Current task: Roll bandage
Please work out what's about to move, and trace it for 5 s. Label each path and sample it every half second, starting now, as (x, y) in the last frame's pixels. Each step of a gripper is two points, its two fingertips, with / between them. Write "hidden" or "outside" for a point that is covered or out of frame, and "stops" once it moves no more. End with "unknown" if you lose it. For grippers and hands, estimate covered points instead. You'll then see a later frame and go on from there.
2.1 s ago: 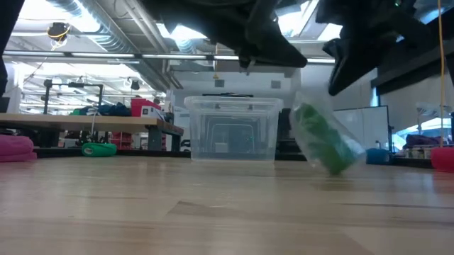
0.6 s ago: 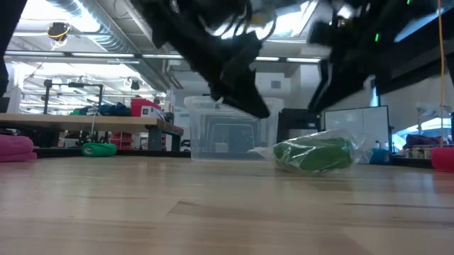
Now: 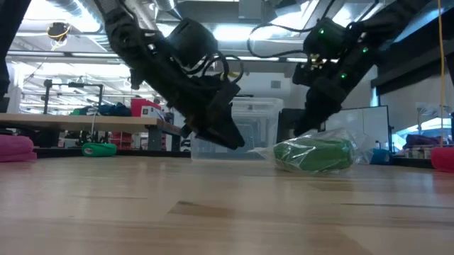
clear zip bag with green bandage rolls: (317, 152) (319, 154) (320, 154) (323, 154) (325, 154) (329, 154) (335, 153) (340, 152) (344, 151) (364, 153) (369, 153)
robot's left gripper: (237, 145)/(242, 143) (223, 160)/(229, 158) (222, 164)/(228, 160) (241, 155)/(250, 145) (244, 168)/(254, 157) (239, 173)/(249, 164) (255, 160)/(265, 151) (258, 160)/(267, 152) (267, 160)/(277, 153) (286, 152)/(295, 144) (291, 146)/(300, 140)
robot's right gripper: (298, 127)/(299, 130) (292, 148)/(289, 149) (311, 116)/(305, 114) (331, 136)/(325, 133) (330, 133)/(323, 130) (327, 130)/(321, 128) (322, 127)/(317, 126) (330, 142)/(325, 141) (324, 136)/(320, 137) (322, 138)/(318, 139) (331, 136)/(326, 137)

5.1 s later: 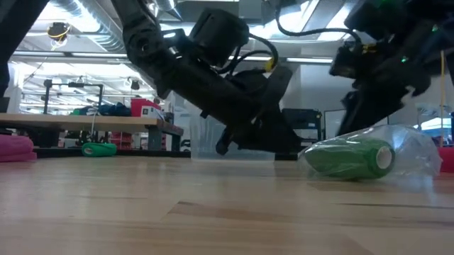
clear zip bag with green bandage rolls: (369, 153) (369, 153) (362, 154) (333, 136) (316, 125) stops
robot's left gripper: (288, 147)/(297, 142) (291, 146)/(299, 141) (291, 135)/(299, 131) (261, 82)/(267, 78) (255, 94)/(260, 91) (263, 88)/(267, 87) (268, 84)/(272, 82) (269, 85)/(270, 84) (270, 82)/(270, 82) (271, 81)/(271, 81) (273, 79)/(273, 79)
robot's right gripper: (345, 132)/(338, 135) (362, 163)/(359, 166) (353, 167)/(352, 167) (322, 91)/(322, 91) (325, 76)/(325, 76) (325, 76)/(325, 76) (324, 76)/(324, 76) (324, 76)/(324, 76) (324, 76)/(324, 76) (329, 35)/(323, 34) (281, 65)/(277, 66)

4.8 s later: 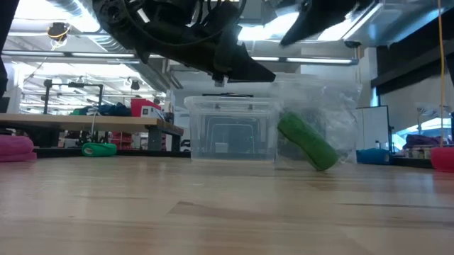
clear zip bag with green bandage rolls: (316, 123) (316, 123) (316, 124) (324, 126) (325, 128) (321, 129) (317, 129) (309, 128) (316, 131) (330, 134) (325, 133)
robot's left gripper: (273, 79)/(273, 79) (273, 79)/(273, 79) (273, 79)/(273, 79) (272, 80)/(272, 80) (270, 82)/(274, 81) (281, 89)/(285, 89) (284, 87)/(284, 87) (284, 76)/(284, 76) (284, 72)/(284, 72) (282, 74)/(282, 74) (277, 88)/(282, 83)
robot's right gripper: (289, 36)/(285, 38) (278, 72)/(275, 72) (281, 75)/(280, 75) (296, 86)/(295, 85) (286, 79)/(285, 79) (287, 79)/(286, 79) (288, 80)/(287, 79) (305, 90)/(303, 89) (334, 101)/(332, 100) (344, 104)/(342, 103) (337, 103)/(335, 102)

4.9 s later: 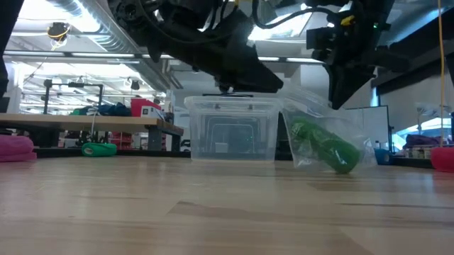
clear zip bag with green bandage rolls: (326, 133) (321, 132) (327, 134) (336, 137) (343, 138) (344, 138) (340, 139) (335, 140) (328, 144) (320, 149) (316, 152)
robot's left gripper: (276, 89)/(280, 86) (284, 91)/(291, 86) (293, 92)/(294, 92) (288, 105)/(288, 105) (277, 102)/(277, 102) (283, 85)/(286, 83) (297, 104)/(305, 100) (298, 103)/(299, 103) (283, 113)/(283, 113) (276, 110)/(280, 109) (229, 62)/(234, 59)
robot's right gripper: (337, 103)/(335, 102) (331, 101)/(329, 100) (328, 100)/(326, 99) (349, 105)/(346, 104) (360, 106)/(357, 106) (356, 106)/(354, 105) (354, 106)/(352, 105) (353, 106)/(350, 105) (363, 106)/(361, 105) (366, 108)/(360, 106) (328, 84)/(320, 84)

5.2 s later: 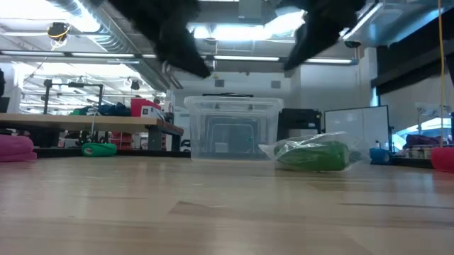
clear plastic lid with black handle: (233, 101) (233, 101) (233, 101) (233, 100) (238, 97) (271, 83) (303, 68) (334, 60) (362, 79) (340, 128) (339, 161)
robot's left gripper: (208, 75)/(211, 73) (197, 94)/(201, 92) (194, 97)/(198, 96) (193, 100)/(196, 99) stops
robot's right gripper: (295, 66)/(291, 68) (256, 64)/(260, 64) (238, 83)/(241, 84) (236, 94)/(237, 94) (235, 95)/(236, 95) (237, 78)/(237, 78) (274, 51)/(274, 51) (326, 44)/(326, 44) (352, 70)/(353, 70) (335, 118)/(337, 117) (326, 128)/(330, 127)

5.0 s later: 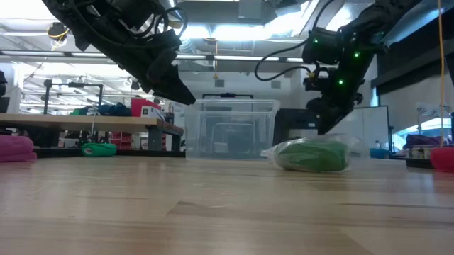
clear zip bag with green bandage rolls: (315, 153) (314, 153) (312, 153) (304, 153) (304, 153) (301, 152) (279, 144) (269, 128) (265, 125) stops
clear plastic lid with black handle: (339, 161) (342, 162) (346, 163) (355, 164) (354, 164) (354, 162) (358, 156) (356, 161) (356, 164) stops
robot's left gripper: (191, 102)/(194, 102) (191, 103)/(194, 102) (192, 102)/(194, 101) (188, 120)/(190, 118) (188, 122)/(190, 120) (188, 122)/(191, 120) (194, 115)/(197, 113) (206, 104)/(211, 97) (211, 106)/(216, 98) (221, 96)/(224, 85) (223, 92)/(225, 82)
robot's right gripper: (326, 128)/(330, 127) (333, 116)/(335, 120) (334, 127)/(323, 135) (355, 125)/(338, 127) (355, 161)/(338, 150) (334, 160)/(328, 151) (307, 129)/(307, 129) (285, 95)/(285, 94) (278, 87)/(278, 87) stops

